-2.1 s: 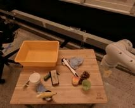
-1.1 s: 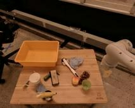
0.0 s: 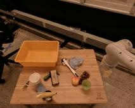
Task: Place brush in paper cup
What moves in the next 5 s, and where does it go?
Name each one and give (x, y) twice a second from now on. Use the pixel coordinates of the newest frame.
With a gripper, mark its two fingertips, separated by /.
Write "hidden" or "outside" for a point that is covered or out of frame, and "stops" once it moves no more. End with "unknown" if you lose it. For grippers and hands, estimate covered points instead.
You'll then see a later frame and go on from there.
robot's right gripper: (103, 75)/(100, 63) (97, 72)/(95, 61) (85, 66)/(86, 57) (77, 66)/(81, 58) (70, 68)/(75, 60) (68, 70)/(74, 63) (68, 71)/(73, 63) (70, 74)/(76, 68) (71, 74)/(78, 68) (69, 72)/(76, 66) (69, 73)/(76, 68)

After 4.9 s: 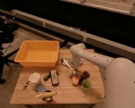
white dish brush: (69, 67) (69, 67) (69, 67) (70, 67) (75, 64) (79, 62) (81, 61) (76, 61) (66, 60) (60, 61) (59, 62)
gray crumpled cloth: (76, 62) (76, 62) (76, 62) (76, 62) (78, 63) (80, 63) (81, 64) stops
robot's right gripper: (69, 73)/(76, 67) (71, 73)/(75, 69) (72, 71)/(73, 71) (73, 69)/(74, 69) (79, 64)/(79, 64) (85, 61)/(85, 60) (85, 59)/(85, 58) (79, 59)/(79, 58) (68, 59)/(68, 58) (65, 59)/(65, 58) (64, 59)/(64, 58)

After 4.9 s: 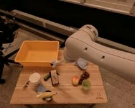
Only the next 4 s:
white dish brush: (60, 61) (52, 65) (44, 69) (37, 73) (34, 75) (36, 74) (36, 74) (35, 75) (35, 76)
robot's right gripper: (65, 59)/(65, 58) (56, 61)/(56, 60) (48, 66)/(47, 65) (42, 68)/(42, 67) (38, 70)/(38, 69) (38, 69)/(38, 68) (39, 70)/(38, 69) (39, 74)/(36, 66) (40, 78)/(33, 63)

